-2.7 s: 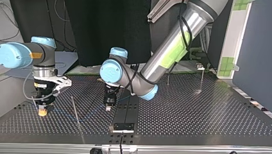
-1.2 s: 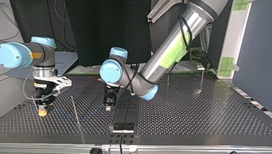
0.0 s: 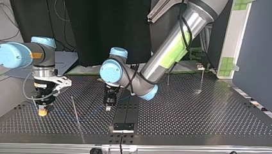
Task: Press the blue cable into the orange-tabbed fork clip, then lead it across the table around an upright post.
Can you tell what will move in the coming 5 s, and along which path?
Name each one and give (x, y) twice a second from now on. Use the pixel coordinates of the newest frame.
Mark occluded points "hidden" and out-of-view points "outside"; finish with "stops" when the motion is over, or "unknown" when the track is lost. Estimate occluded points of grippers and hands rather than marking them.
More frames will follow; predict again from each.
blue cable: (84, 118) (84, 118) (84, 118) (84, 118) (84, 118) (84, 118) (83, 118) (82, 116) (81, 113) stops

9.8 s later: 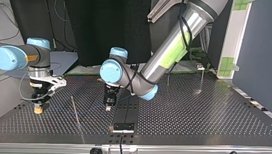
blue cable: (81, 113) (81, 113) (80, 112) (80, 111) (80, 107) (80, 104) (80, 102) (81, 103) (83, 107) (81, 105) (80, 106)
robot's left gripper: (108, 110) (108, 110) (108, 110) (108, 109) (108, 109) (105, 104) (108, 96) (111, 105) (109, 110) (111, 103) (115, 103)
robot's right gripper: (41, 108) (41, 108) (41, 108) (41, 108) (41, 108) (46, 104) (50, 101) (44, 101) (49, 96) (61, 85) (67, 80)

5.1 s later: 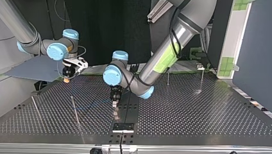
blue cable: (79, 106) (79, 105) (78, 103) (77, 101) (76, 97) (74, 94) (74, 94) (73, 93) (73, 93) (74, 93) (85, 80)
robot's left gripper: (115, 104) (118, 105) (119, 106) (116, 106) (120, 98) (122, 99) (124, 99) (125, 99) (125, 99) (125, 99) (123, 97)
robot's right gripper: (69, 78) (77, 62) (80, 49) (78, 51) (80, 47) (78, 39) (76, 39) (74, 42) (70, 42) (70, 43) (74, 46)

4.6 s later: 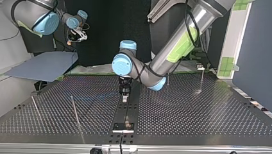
blue cable: (74, 94) (88, 76) (102, 59) (111, 53) (110, 60) (107, 61) (104, 63) (101, 65) (99, 68) stops
robot's left gripper: (125, 98) (124, 97) (123, 96) (124, 96) (123, 94) (120, 94) (111, 104) (103, 106) (98, 109) (101, 104) (104, 99)
robot's right gripper: (71, 43) (75, 47) (77, 51) (80, 57) (83, 63) (74, 65) stops

